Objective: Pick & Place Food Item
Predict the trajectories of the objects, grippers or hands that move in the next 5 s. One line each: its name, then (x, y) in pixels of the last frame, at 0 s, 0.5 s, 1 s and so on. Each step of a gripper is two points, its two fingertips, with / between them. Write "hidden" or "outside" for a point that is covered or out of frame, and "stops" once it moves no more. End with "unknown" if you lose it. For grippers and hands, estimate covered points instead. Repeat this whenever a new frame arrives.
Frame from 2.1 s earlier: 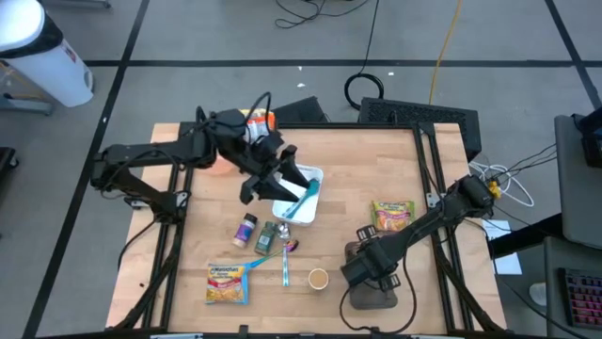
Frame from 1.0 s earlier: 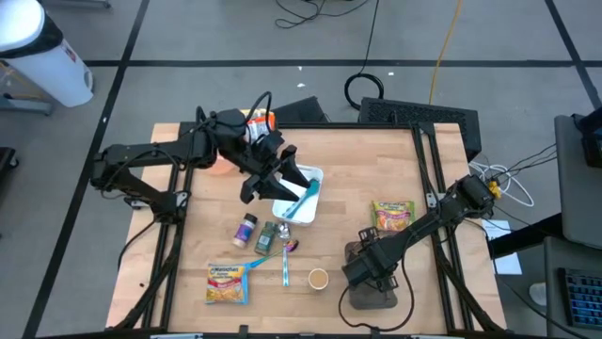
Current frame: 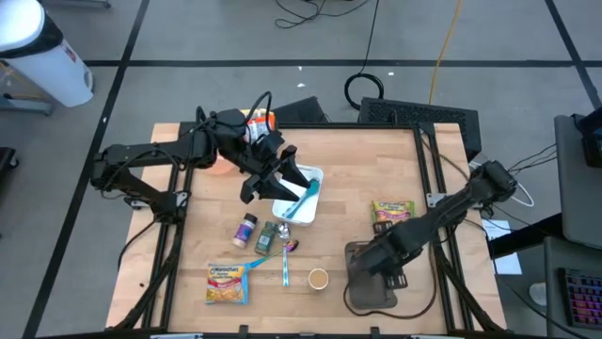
robot's left gripper: (310, 187)/(298, 199) (284, 182)/(275, 196) (263, 175)/(257, 189) (281, 174)/(278, 189) (273, 184)/(272, 199) (266, 193)/(265, 209) (252, 190)/(255, 205) (262, 193)/(266, 208) (264, 194)/(268, 208) stops
robot's right gripper: (387, 265)/(385, 251) (366, 227)/(372, 214) (347, 209)/(353, 196) (349, 191)/(355, 181) (393, 210)/(403, 204) (406, 244)/(411, 233) (422, 243)/(425, 230) (414, 245)/(416, 232) (410, 238)/(414, 226) (407, 229)/(410, 220) (411, 228)/(411, 228)

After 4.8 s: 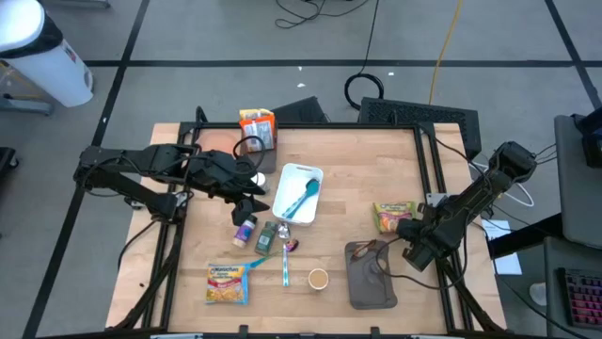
green ramen packet: (395, 218) (399, 218) (398, 213) (381, 200) (355, 193) (339, 198) (332, 203) (334, 205) (328, 210) (317, 203) (303, 189)
robot's left gripper: (267, 193)/(271, 207) (267, 190)/(271, 205) (270, 189)/(273, 205) (279, 189)/(280, 203) (309, 178)/(303, 186) (320, 155)/(312, 164) (325, 172)/(318, 180) (324, 182)/(319, 188) (318, 193)/(318, 194) (316, 198)/(316, 198) (311, 193)/(311, 193)
robot's right gripper: (410, 227)/(410, 226) (414, 219)/(414, 219) (410, 207)/(410, 207) (395, 189)/(395, 189) (355, 186)/(355, 186) (350, 191)/(350, 191) (340, 194)/(340, 194) (337, 197)/(337, 197) (333, 204)/(333, 204) (333, 203)/(333, 203) (336, 204)/(337, 191)

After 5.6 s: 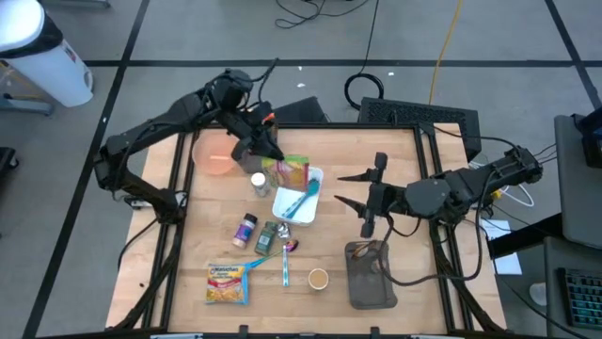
green ramen packet: (286, 172) (265, 160) (257, 144) (256, 133) (260, 136) (264, 139) (262, 142) stops
robot's left gripper: (283, 159)/(283, 159) (266, 150)/(266, 150) (256, 133)/(256, 133) (258, 115)/(258, 115) (258, 125)/(258, 125) (266, 130)/(266, 130) (261, 132)/(261, 132) (261, 128)/(261, 128) (260, 128)/(260, 129) (258, 126)/(260, 128) (249, 108)/(253, 113)
robot's right gripper: (335, 193)/(338, 178) (333, 182)/(338, 167) (332, 183)/(337, 170) (333, 166)/(339, 153) (337, 153)/(342, 140) (338, 148)/(344, 136) (338, 145)/(343, 133) (338, 142)/(344, 130) stops

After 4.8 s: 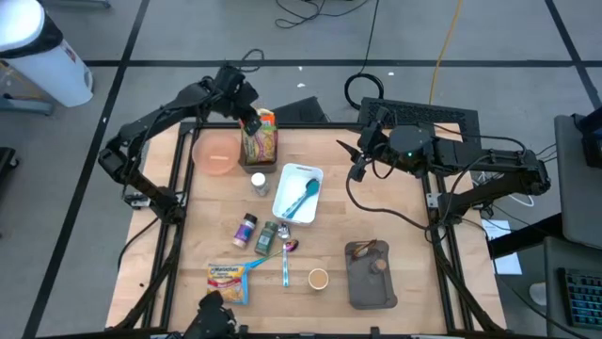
robot's left gripper: (257, 112)/(260, 117) (225, 124)/(230, 130) (222, 154)/(226, 159) (237, 198)/(240, 202) (245, 211)/(247, 216) (245, 203)/(248, 207) (245, 206)/(252, 214) (246, 220)/(253, 228) (241, 228)/(250, 234) (224, 233)/(236, 242) (225, 240)/(239, 249)
robot's right gripper: (338, 139)/(344, 127) (338, 139)/(344, 127) (329, 144)/(336, 134) (326, 151)/(332, 141) (325, 154)/(331, 145) (325, 156)/(331, 146) (323, 159)/(329, 149) (323, 161)/(329, 151) (323, 162)/(328, 153) stops

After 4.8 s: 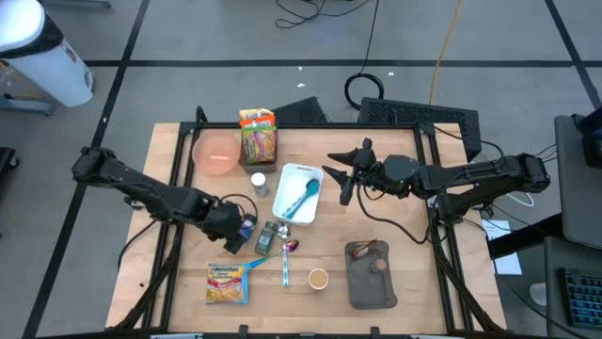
purple-label spice bottle: (245, 230) hidden hidden hidden hidden hidden hidden hidden hidden hidden (272, 188)
robot's left gripper: (223, 238)/(236, 247) (227, 237)/(242, 244) (229, 239)/(245, 246) (232, 236)/(247, 243) (231, 237)/(246, 245) (233, 243)/(247, 250) (233, 241)/(248, 248) (234, 241)/(245, 246) (225, 229)/(235, 235) (250, 191)/(256, 197) (276, 203)/(278, 211)
robot's right gripper: (323, 165)/(328, 155) (323, 167)/(329, 157) (323, 167)/(329, 157) (323, 167)/(329, 157) (323, 167)/(329, 157) (324, 167)/(329, 158) (324, 168)/(329, 158) (324, 168)/(329, 158) (324, 168)/(329, 158) (320, 175)/(323, 165) (311, 180)/(311, 170)

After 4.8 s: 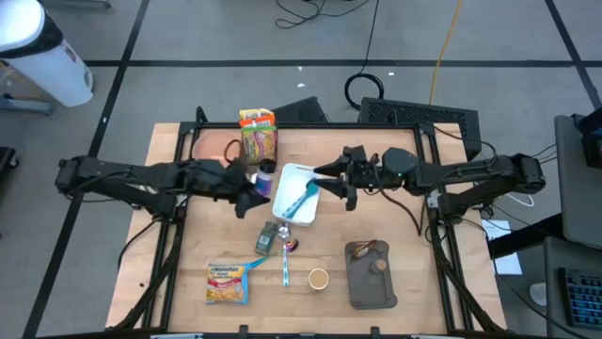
purple-label spice bottle: (263, 179) (284, 201) (298, 191) (303, 190) (303, 189) (302, 190) (302, 190) (302, 189) (302, 189) (306, 188) (315, 197)
robot's left gripper: (268, 192)/(271, 199) (278, 212)/(279, 221) (287, 199)/(287, 210) (292, 198)/(293, 209) (292, 197)/(293, 207) (291, 198)/(292, 208) (291, 198)/(292, 208) (291, 198)/(292, 208) (292, 196)/(292, 210) (288, 184)/(289, 198) (263, 152)/(265, 168)
robot's right gripper: (314, 179)/(314, 170) (315, 187)/(312, 174) (317, 187)/(314, 173) (316, 186)/(314, 172) (312, 191)/(309, 178) (311, 190)/(308, 177) (312, 191)/(309, 178) (311, 189)/(309, 180) (312, 190)/(309, 180) (316, 184)/(314, 174) (331, 194)/(328, 184)

